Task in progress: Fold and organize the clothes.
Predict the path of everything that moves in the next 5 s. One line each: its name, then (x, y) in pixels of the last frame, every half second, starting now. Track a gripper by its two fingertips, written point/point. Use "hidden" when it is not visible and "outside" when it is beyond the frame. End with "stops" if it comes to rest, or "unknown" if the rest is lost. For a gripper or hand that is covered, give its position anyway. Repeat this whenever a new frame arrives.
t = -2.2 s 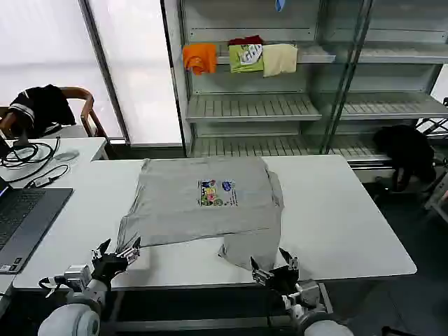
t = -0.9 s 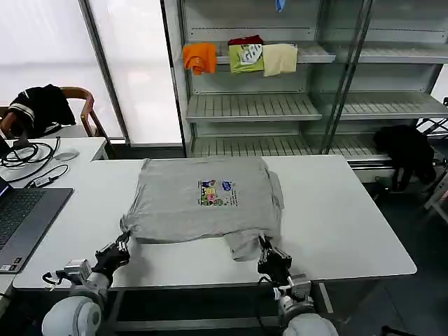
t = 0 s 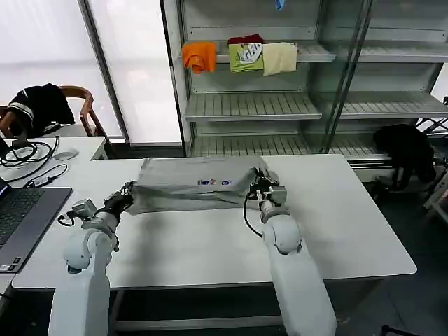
gray shirt: (205, 185) (205, 185) (206, 185) (206, 185) (206, 185) (206, 186) (206, 188) (206, 208) (204, 223) (203, 228) (202, 228)
robot's left gripper: (130, 182)/(130, 182) (123, 189)/(142, 183) (124, 194)/(144, 190) (128, 206)/(138, 204) (134, 209)/(134, 209) (135, 209)/(135, 209) (130, 211)/(130, 211) (118, 231)/(118, 231) (93, 261)/(119, 256) (85, 254)/(112, 249) (106, 209)/(130, 206)
robot's right gripper: (256, 164)/(256, 164) (248, 157)/(269, 153) (246, 172)/(267, 168) (258, 190)/(279, 185) (276, 200)/(276, 200) (274, 202)/(274, 202) (275, 205)/(275, 205) (284, 227)/(284, 227) (269, 258)/(294, 255) (267, 239)/(292, 238) (250, 185)/(273, 184)

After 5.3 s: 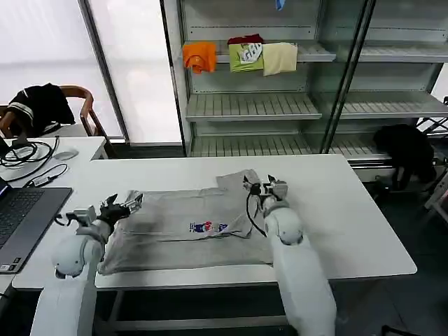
gray shirt: (201, 228) (200, 227) (199, 226) (198, 225) (196, 225) (194, 229) (192, 236) (194, 239) (196, 239) (199, 239) (180, 236)
robot's left gripper: (119, 194)/(141, 193) (122, 191)/(139, 191) (132, 194)/(132, 194) (133, 196)/(133, 196) (124, 183)/(124, 183) (119, 191)/(119, 191) (111, 207)/(111, 207) (101, 226)/(123, 225) (106, 236)/(109, 236) (114, 239)/(114, 239) (114, 229)/(114, 229)
robot's right gripper: (244, 173)/(264, 172) (246, 172)/(265, 170) (253, 177)/(253, 177) (250, 178)/(250, 178) (247, 171)/(247, 171) (255, 190)/(255, 190) (267, 212)/(267, 212) (264, 226)/(287, 222) (281, 199)/(306, 198) (283, 179)/(309, 179) (285, 173)/(311, 174)

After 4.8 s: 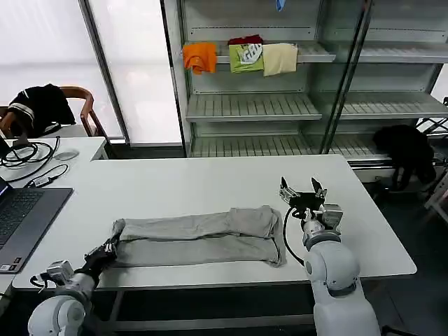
gray shirt: (200, 239) (150, 232) (114, 227) (133, 231) (148, 234) (148, 235) (149, 235) (149, 235) (150, 235) (153, 235) (102, 222)
robot's left gripper: (117, 235)/(117, 235) (83, 218)/(83, 218) (27, 183)/(27, 183) (110, 194)/(111, 194) (161, 211)/(161, 211) (175, 219)/(197, 223) (150, 209)/(173, 211) (104, 219)/(127, 217) (101, 225)/(118, 223) (117, 230)/(117, 230) (110, 227)/(110, 227)
robot's right gripper: (285, 175)/(310, 175) (283, 173)/(308, 174) (279, 175)/(304, 175) (282, 180)/(307, 180) (281, 182)/(305, 182) (276, 185)/(300, 185) (276, 190)/(300, 189) (272, 190)/(295, 189) stops

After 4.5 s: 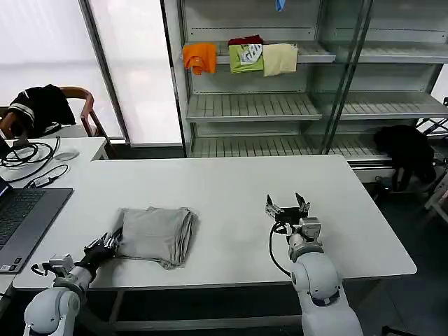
gray shirt: (153, 235) (102, 222) (51, 209) (82, 215) (134, 226) (174, 220) (189, 222) stops
robot's left gripper: (117, 230)/(117, 230) (110, 227)/(110, 227) (34, 188)/(34, 188) (73, 195)/(74, 195) (160, 218)/(161, 218) (191, 203)/(214, 209) (216, 206)/(238, 211) (178, 190)/(202, 193) (153, 186)/(177, 187) (145, 186)/(169, 186) (143, 190)/(167, 190)
robot's right gripper: (270, 193)/(294, 191) (270, 192)/(294, 189) (267, 194)/(291, 191) (274, 203)/(297, 201) (279, 203)/(303, 201) (271, 202)/(295, 200) (253, 198)/(275, 197) (239, 212)/(239, 212) (230, 220)/(230, 220) (227, 218)/(239, 220) (221, 219)/(233, 221)

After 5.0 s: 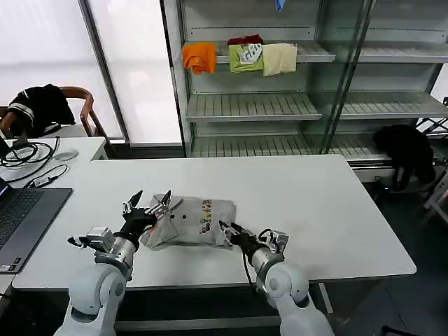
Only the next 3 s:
gray shirt: (189, 222) (193, 222) (205, 222) (219, 222) stops
robot's left gripper: (143, 190)/(167, 190) (142, 194)/(166, 193) (144, 196)/(168, 196) (147, 201)/(170, 200) (129, 207)/(152, 204) (120, 214)/(143, 210) (122, 214)/(145, 210)
robot's right gripper: (221, 219)/(233, 221) (221, 220)/(221, 220) (243, 217)/(243, 217) (253, 220)/(274, 217) (293, 206)/(317, 201) (309, 198)/(334, 193) (311, 200)/(337, 196)

